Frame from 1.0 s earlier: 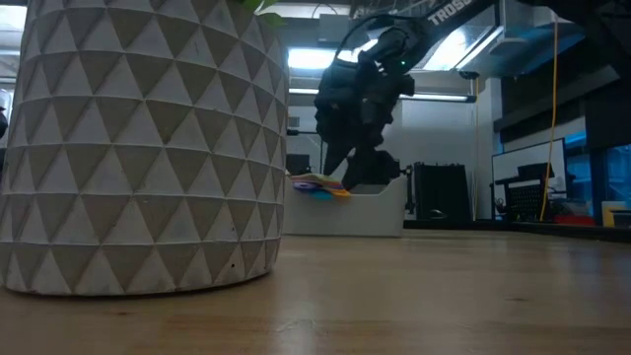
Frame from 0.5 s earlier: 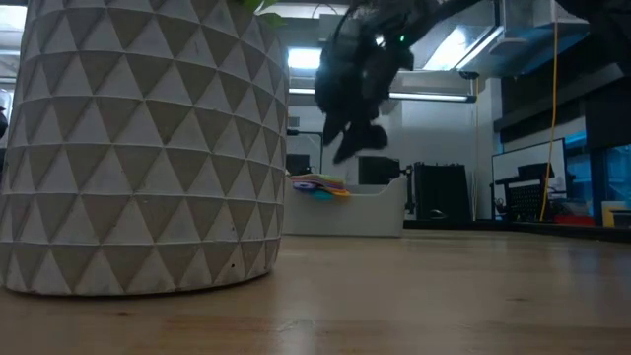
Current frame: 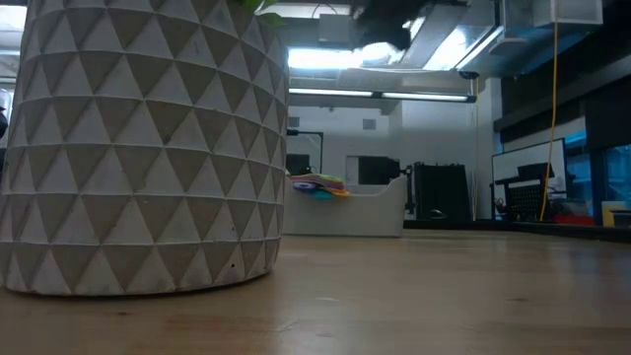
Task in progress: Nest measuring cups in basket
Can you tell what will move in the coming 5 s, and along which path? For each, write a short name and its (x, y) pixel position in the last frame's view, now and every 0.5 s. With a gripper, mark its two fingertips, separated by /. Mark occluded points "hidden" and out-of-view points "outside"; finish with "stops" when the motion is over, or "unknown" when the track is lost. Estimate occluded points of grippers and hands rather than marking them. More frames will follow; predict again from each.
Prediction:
robot's left gripper: (246, 75)/(245, 58) (246, 75)/(245, 58) (235, 18)/outside (197, 42)/(184, 19) (184, 71)/(172, 50) (182, 75)/(170, 55) stops
robot's right gripper: (356, 33)/(356, 54) outside outside outside outside outside outside outside (533, 14)/(532, 15) (512, 33)/(511, 33) (494, 67)/(494, 67)

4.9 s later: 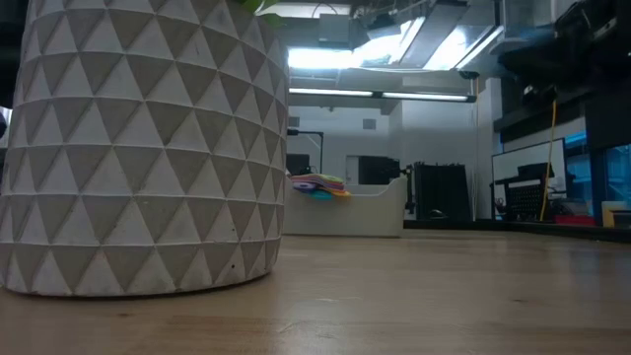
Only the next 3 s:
robot's left gripper: (182, 76)/(170, 56) (182, 76)/(170, 56) (182, 76)/(170, 56) (182, 81)/(170, 63) (179, 115)/(169, 102) stops
robot's right gripper: (498, 60)/(497, 60) (488, 84)/(487, 85) (494, 90)/(493, 90) stops

